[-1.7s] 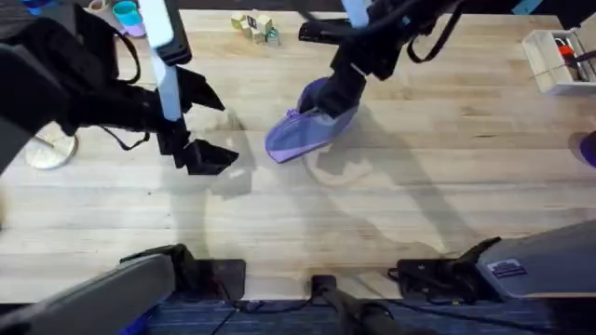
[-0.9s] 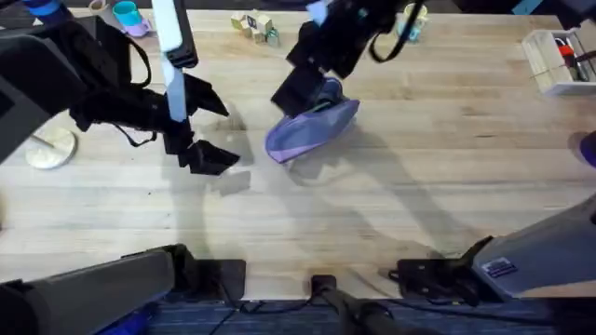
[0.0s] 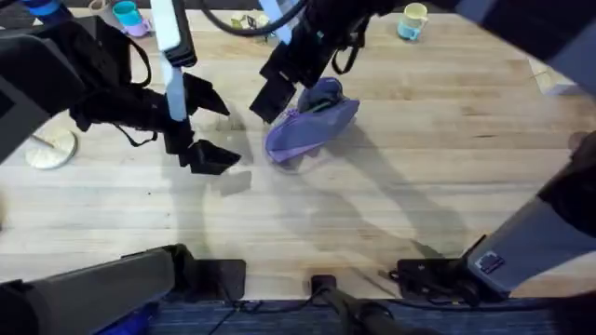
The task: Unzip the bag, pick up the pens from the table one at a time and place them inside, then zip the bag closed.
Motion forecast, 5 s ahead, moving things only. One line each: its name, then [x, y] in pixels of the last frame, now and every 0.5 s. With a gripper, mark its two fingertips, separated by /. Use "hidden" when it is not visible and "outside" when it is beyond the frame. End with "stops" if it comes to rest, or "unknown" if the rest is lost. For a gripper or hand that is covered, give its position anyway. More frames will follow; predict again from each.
robot's right gripper: [261, 111]/[285, 79] [270, 121]/[293, 93] [281, 112]/[298, 95] [283, 117]/[297, 102] [280, 119]/[291, 108] [284, 112]/[284, 112] [280, 105]/[280, 105] [275, 87]/[275, 87] [264, 103]/[290, 72] [265, 106]/[292, 75] [266, 111]/[293, 83]

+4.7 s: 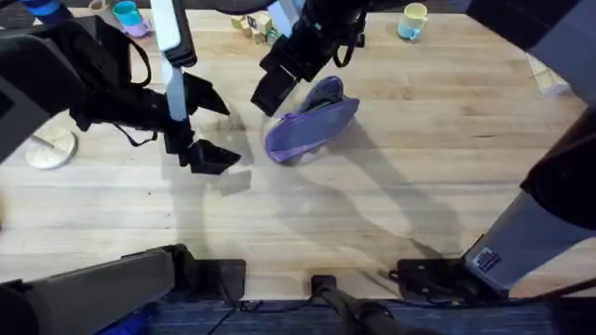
robot's left gripper: [231, 114]/[242, 153] [231, 114]/[242, 153] [231, 114]/[242, 153] [231, 114]/[242, 153] [231, 114]/[242, 153] [231, 114]/[242, 153] [240, 106]/[251, 145] [253, 109]/[261, 144] [273, 110]/[276, 145] [283, 127]/[283, 128] [284, 126]/[284, 127]
robot's right gripper: [266, 107]/[293, 77] [265, 112]/[293, 84] [266, 123]/[292, 98] [275, 125]/[290, 110] [280, 120]/[281, 119] [280, 119]/[280, 119] [276, 101]/[276, 101] [276, 101]/[276, 101] [278, 100]/[278, 100] [279, 101]/[279, 101] [310, 85]/[310, 85]

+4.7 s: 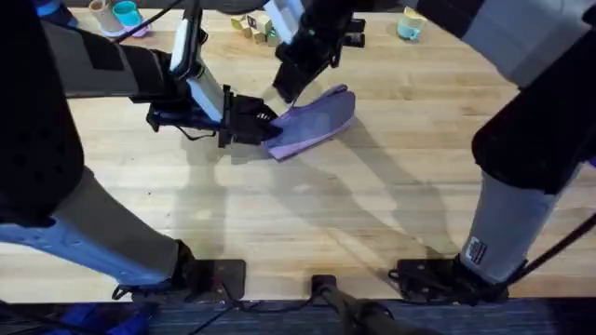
robot's left gripper: [283, 127]/[283, 127] [283, 127]/[283, 128] [283, 127]/[283, 128] [283, 127]/[283, 127] [283, 108]/[284, 146] [262, 102]/[268, 137] [229, 91]/[241, 132] stops
robot's right gripper: [288, 95]/[289, 95] [332, 71]/[332, 71] [354, 56]/[355, 55] [336, 43]/[372, 26] [310, 45]/[345, 25] [296, 68]/[330, 44] [276, 77]/[309, 49] [279, 89]/[311, 63] [273, 114]/[305, 95] [279, 122]/[304, 108] [287, 117]/[290, 115]

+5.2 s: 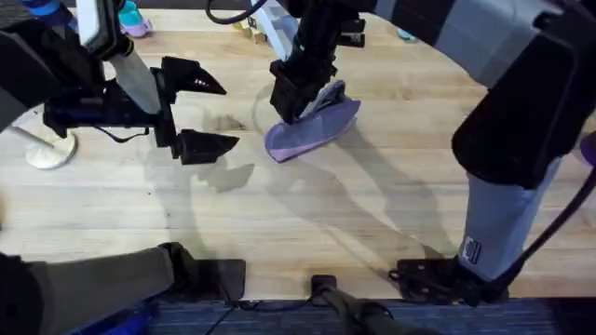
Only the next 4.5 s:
robot's left gripper: [226, 93]/[238, 135] [226, 94]/[239, 136] [239, 103]/[248, 141] [267, 110]/[270, 147] [283, 121]/[283, 121] [284, 121]/[284, 121] [285, 121]/[285, 121] [285, 121]/[285, 121] [283, 104]/[287, 139] [266, 80]/[275, 118]
robot's right gripper: [288, 117]/[288, 117] [288, 117]/[288, 117] [289, 95]/[289, 95] [296, 93]/[296, 93] [307, 88]/[307, 88] [362, 82]/[362, 82] [403, 66]/[403, 66] [391, 66]/[423, 60] [387, 55]/[426, 44] [397, 40]/[441, 26]

